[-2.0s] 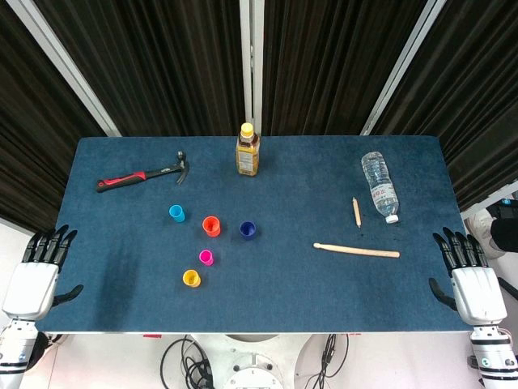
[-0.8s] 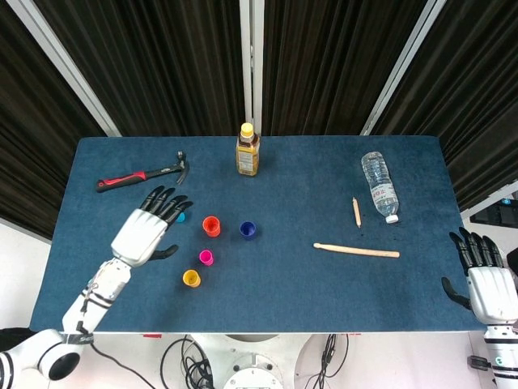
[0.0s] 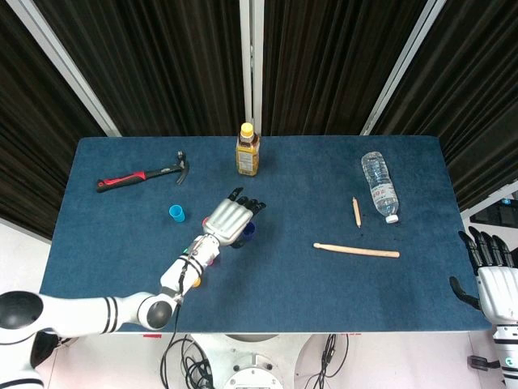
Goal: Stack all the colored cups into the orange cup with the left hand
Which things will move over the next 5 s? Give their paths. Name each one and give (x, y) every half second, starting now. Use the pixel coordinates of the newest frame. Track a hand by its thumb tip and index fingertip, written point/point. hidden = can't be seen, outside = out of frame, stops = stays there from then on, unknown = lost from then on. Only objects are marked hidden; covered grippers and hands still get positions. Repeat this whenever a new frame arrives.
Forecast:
dark blue cup: (248, 230) (248, 230) (248, 230) (250, 228) (215, 220) (210, 221) stops
left robot hand: (242, 244)/(265, 206) (242, 241)/(261, 212) (244, 239)/(260, 217) (247, 238)/(262, 216) (212, 232)/(226, 206) (208, 232)/(221, 207) (211, 232)/(223, 206) (212, 232)/(226, 202) (184, 268)/(198, 237) (176, 292)/(189, 261) (181, 300)/(197, 272)

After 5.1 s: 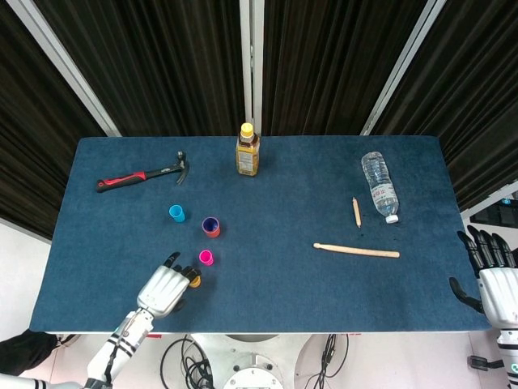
yellow cup: (192, 279) (192, 279) (192, 279) (192, 279) (192, 281) (195, 268) (198, 241) (208, 226) stops
left robot hand: (183, 301)/(200, 273) (186, 296)/(200, 271) (188, 291)/(200, 264) (189, 289)/(199, 266) (191, 291)/(202, 269) (194, 279)/(204, 255) (200, 252)/(206, 228) (210, 236)/(215, 212) (209, 232)/(215, 208) (199, 226)/(209, 196) (173, 219)/(180, 189)

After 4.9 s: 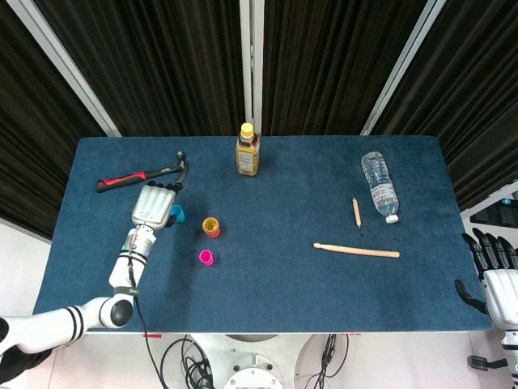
light blue cup: (177, 213) (177, 213) (177, 213) (183, 216) (205, 222) (210, 224) stops
left robot hand: (175, 217)/(181, 187) (171, 224)/(179, 195) (179, 224)/(184, 200) (187, 224)/(192, 201) (210, 230)/(215, 208) (214, 232)/(220, 210) (211, 234)/(219, 209) (210, 235)/(223, 204) (191, 271)/(203, 242) (196, 270)/(210, 243) (202, 269)/(216, 247)

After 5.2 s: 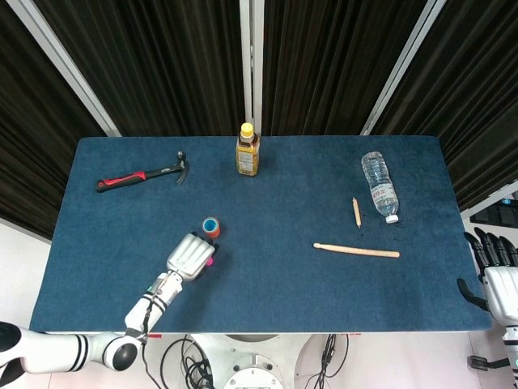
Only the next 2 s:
pink cup: (206, 258) (208, 259) (206, 237) (208, 224) (210, 223)
left robot hand: (204, 268)/(218, 248) (207, 267)/(219, 246) (208, 245)/(215, 224) (209, 232)/(215, 210) (209, 232)/(219, 209)

